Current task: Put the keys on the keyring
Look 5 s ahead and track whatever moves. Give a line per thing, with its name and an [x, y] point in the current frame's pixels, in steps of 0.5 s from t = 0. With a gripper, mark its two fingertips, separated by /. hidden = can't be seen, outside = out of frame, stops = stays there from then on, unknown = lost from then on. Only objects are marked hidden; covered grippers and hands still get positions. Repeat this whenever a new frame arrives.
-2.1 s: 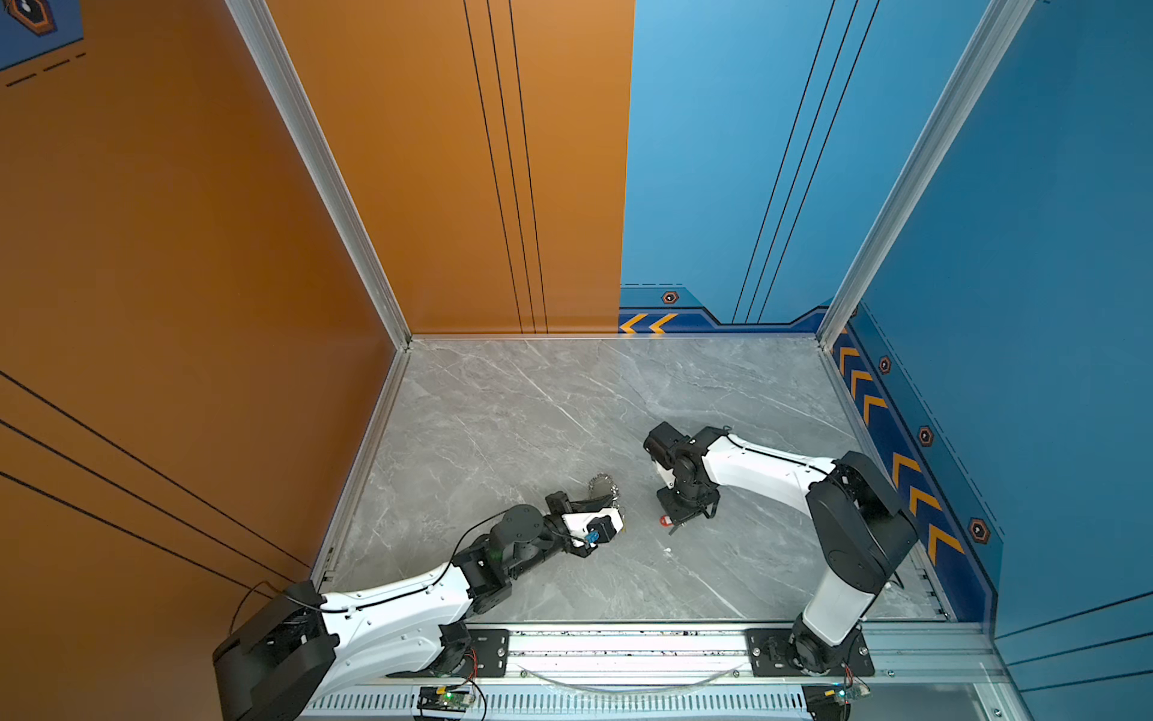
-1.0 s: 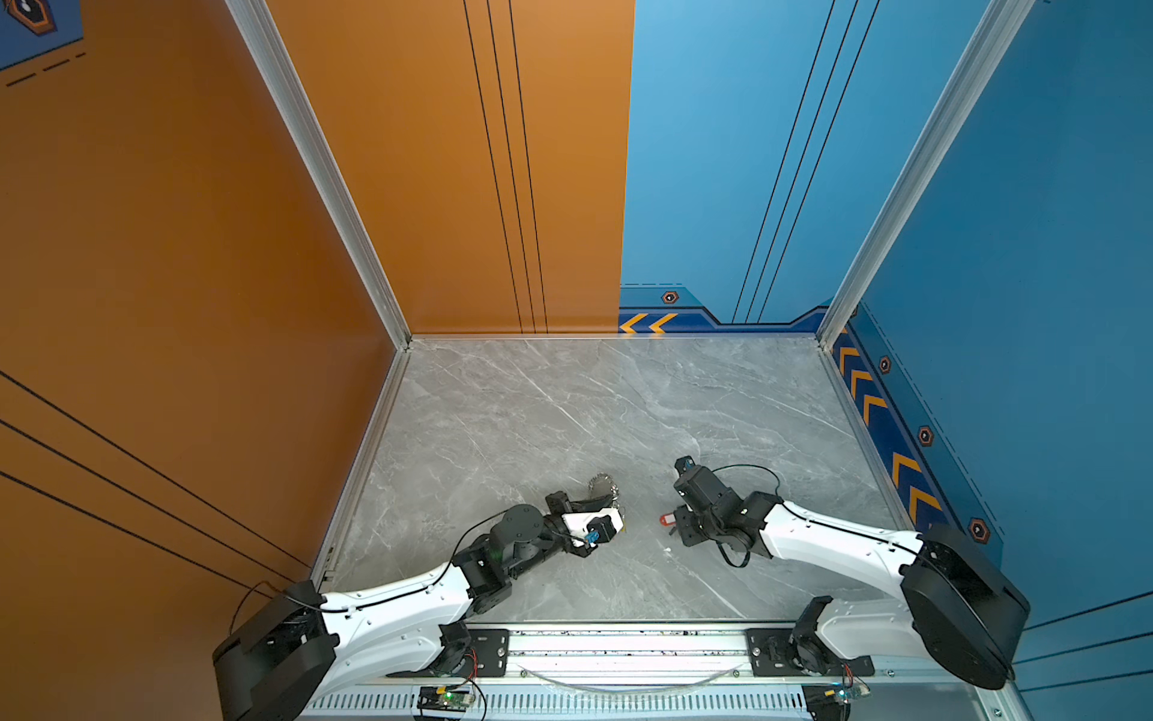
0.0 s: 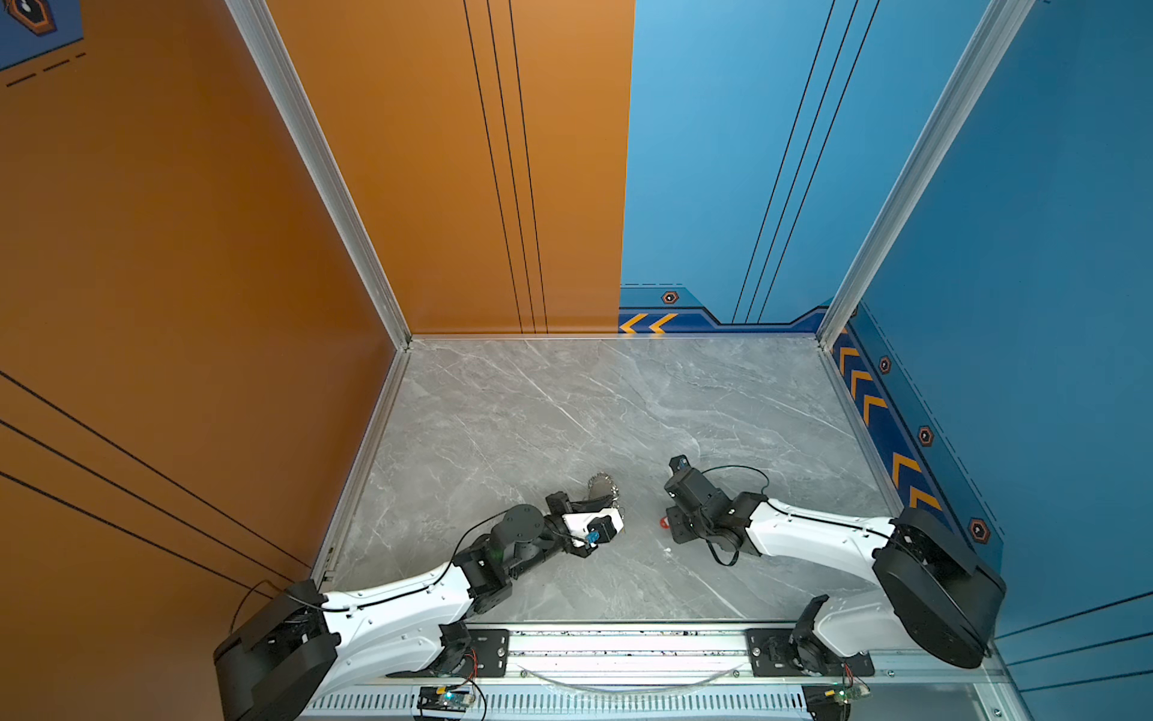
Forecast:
red-headed key: [665, 523] [665, 523] [650, 528] [656, 525] [656, 525] [656, 525] [656, 525] [656, 525] [656, 525] [654, 513] [649, 500]
robot's right gripper: [680, 514]/[681, 513] [672, 507]/[672, 507] [666, 519]/[667, 519] [670, 514]/[671, 514] [667, 514]/[672, 511] [671, 506]/[679, 502] [670, 515]/[678, 511] [667, 512]/[675, 509] [666, 511]/[670, 510] [664, 500]/[665, 500] [654, 489]/[655, 488]

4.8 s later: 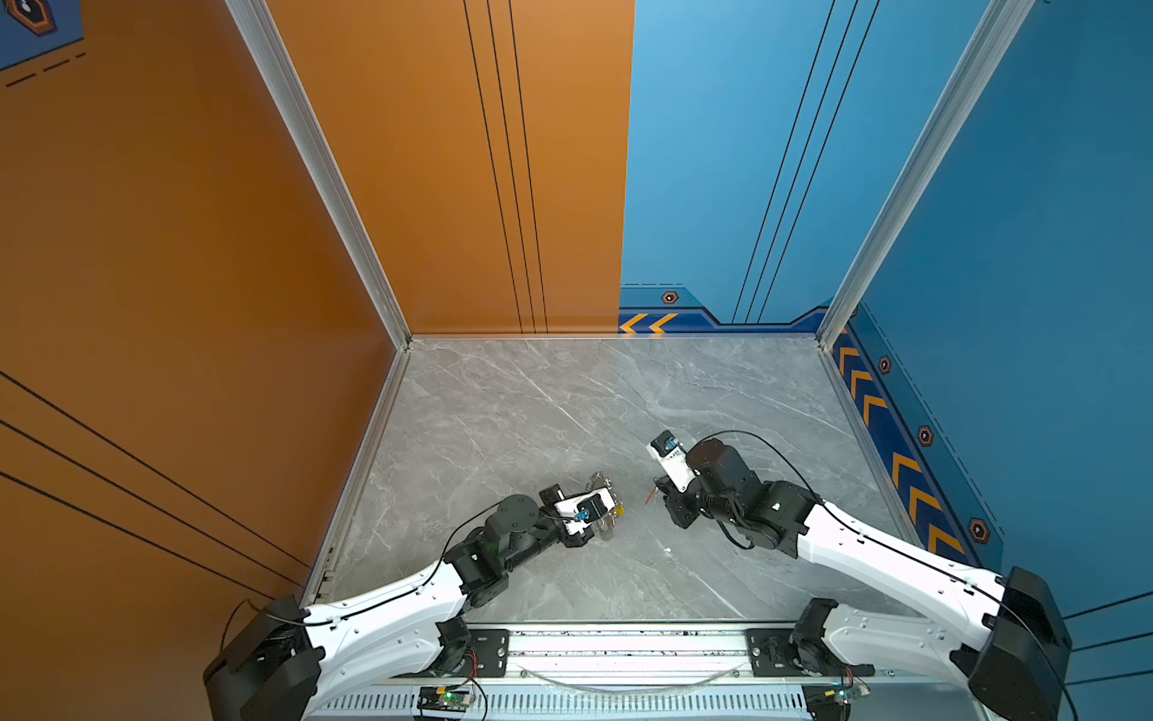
metal keyring plate: [602, 505] [611, 521] [611, 522] [611, 524] [611, 525] [611, 525] [611, 525] [611, 525] [611, 525] [611, 526] [623, 528]
yellow-headed key: [618, 510] [627, 546] hidden hidden hidden hidden hidden hidden hidden [627, 555] [635, 530]
robot's left gripper: [606, 489]/[606, 489] [624, 519]/[624, 520] [625, 537]/[625, 537] [624, 543]/[624, 543] [624, 542]/[624, 542] [624, 542]/[624, 542] [624, 542]/[624, 542] [624, 543]/[624, 543] [623, 541]/[623, 541] [623, 534]/[623, 534] [627, 503]/[627, 503]
robot's right gripper: [659, 484]/[659, 483] [650, 506]/[650, 505] [642, 536]/[642, 535] [643, 546]/[643, 545] [645, 545]/[645, 544] [641, 541]/[641, 540] [640, 544]/[640, 543] [637, 545]/[637, 544] [640, 547]/[640, 546] [648, 529]/[649, 528] [648, 507]/[648, 506]

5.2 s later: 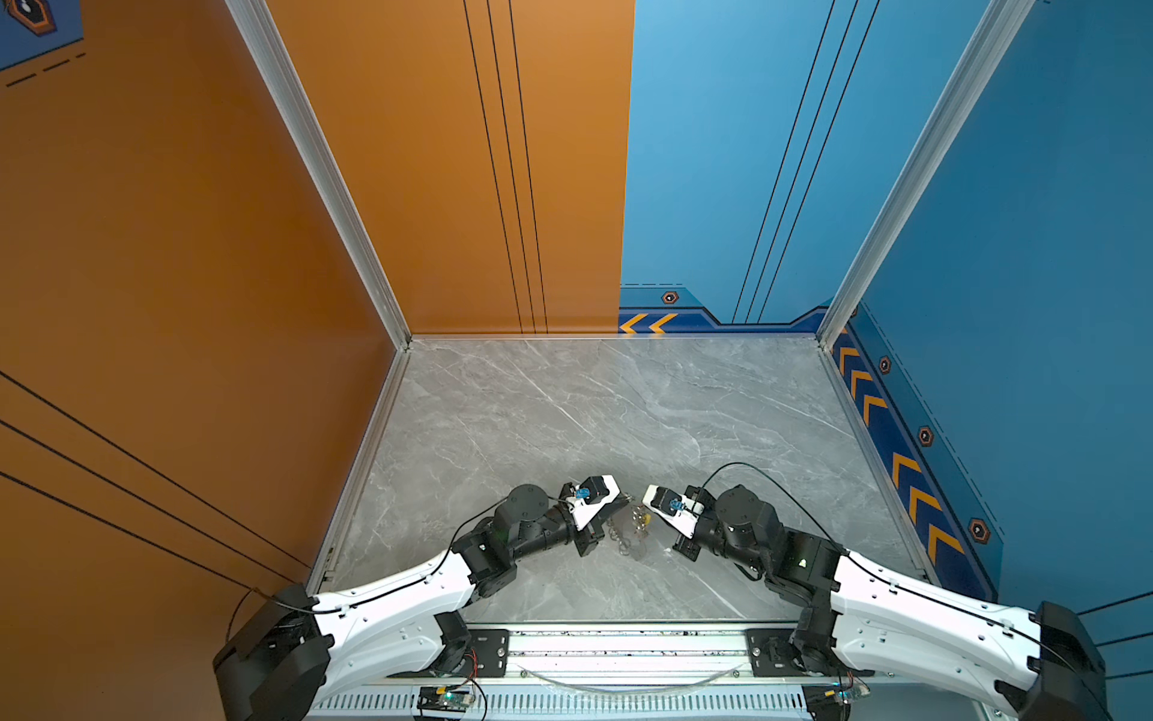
yellow-headed key: [640, 517] [644, 523] [647, 520] [648, 522] [644, 539] [639, 542] [636, 530] [639, 525] [646, 525] stops

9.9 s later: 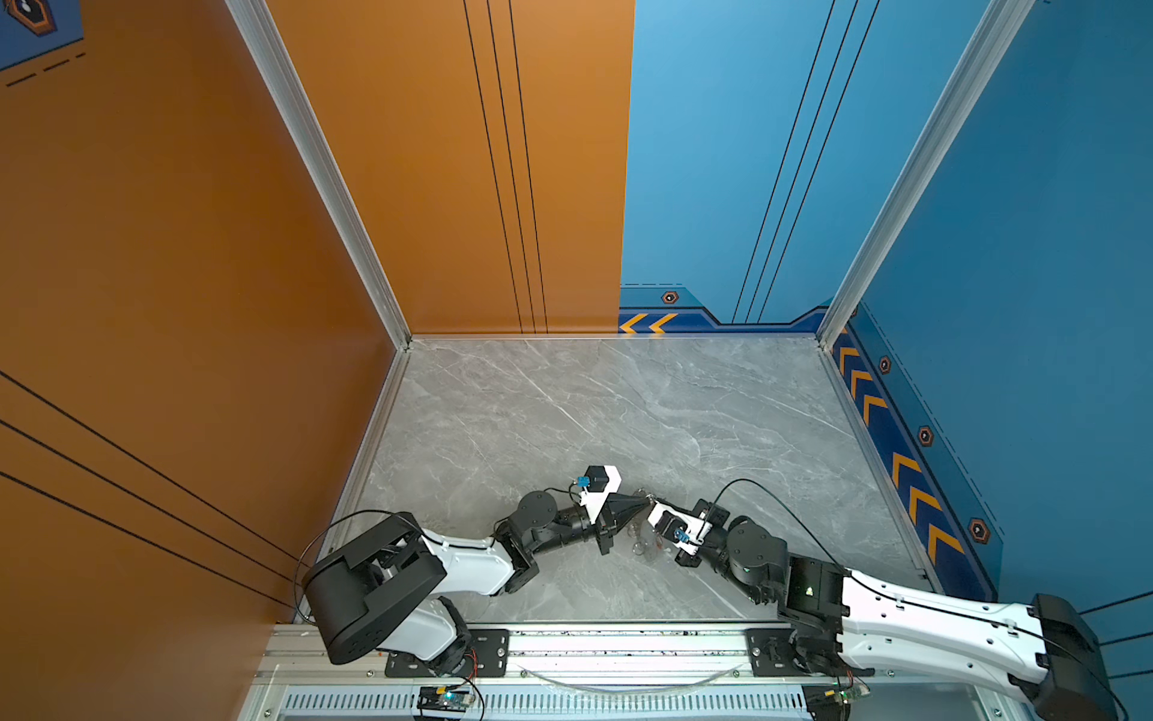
red-headed key: [654, 501] [654, 499] [654, 499] [652, 501] [654, 503] [657, 533] [646, 549] [640, 560] stops
metal keyring plate: [645, 528] [645, 526] [643, 526] [640, 521] [640, 513] [645, 531] [640, 540] [637, 548] stops
yellow-headed key: hidden hidden hidden hidden [652, 532] [661, 539] [651, 547] [645, 556] stops
robot's left gripper: [649, 503]/[649, 503] [648, 500]/[648, 501] [648, 499]/[648, 499] [647, 499]/[648, 499] [647, 495]/[648, 495] [651, 504]/[651, 504] [641, 514]/[641, 515] [634, 525]/[634, 525] [634, 529]/[634, 530] [635, 531]/[634, 531] [632, 519]/[633, 526]
robot's right gripper: [658, 501]/[659, 500] [659, 501]/[659, 501] [657, 503]/[658, 502] [653, 507]/[654, 506] [653, 513]/[658, 503] [669, 494]/[675, 484] [657, 510]/[660, 502] [645, 528]/[647, 521] stops

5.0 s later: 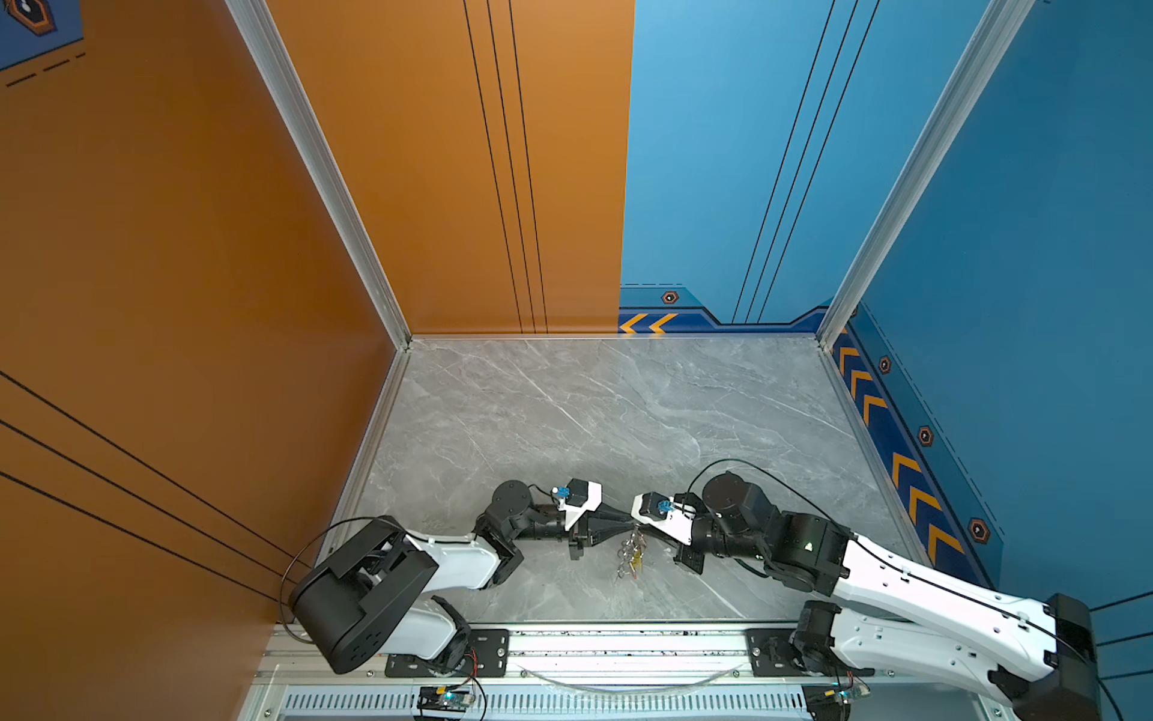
red-headed key: [632, 564] [635, 563] [636, 562] [637, 560] [638, 559] [634, 560] [633, 561] [634, 562] [640, 543] stops
metal keyring plate: [629, 552] [632, 548] [634, 546] [635, 544] [635, 544] [633, 545] [630, 546] [629, 548] [632, 534] stops
yellow-headed key: [638, 561] [639, 559] [640, 560] [642, 557] [642, 555] [638, 556] [638, 557] [640, 559] [643, 539] stops
robot's left gripper: [632, 519]/[633, 526] [629, 513]/[631, 524] [629, 516]/[630, 524] [630, 515]/[631, 522] [630, 516]/[630, 521] [631, 522]/[631, 525] [631, 522]/[632, 524] [632, 524]/[632, 524] [632, 509]/[632, 509] [633, 501]/[633, 501] [633, 500]/[633, 500]
robot's right gripper: [641, 529]/[641, 528] [645, 522]/[646, 521] [642, 527]/[642, 526] [641, 527]/[641, 526] [646, 523]/[646, 522] [641, 525]/[641, 524] [638, 527]/[638, 526] [635, 526]/[636, 518] [647, 510]/[651, 499] [642, 505]/[648, 493] [639, 504]/[646, 491]

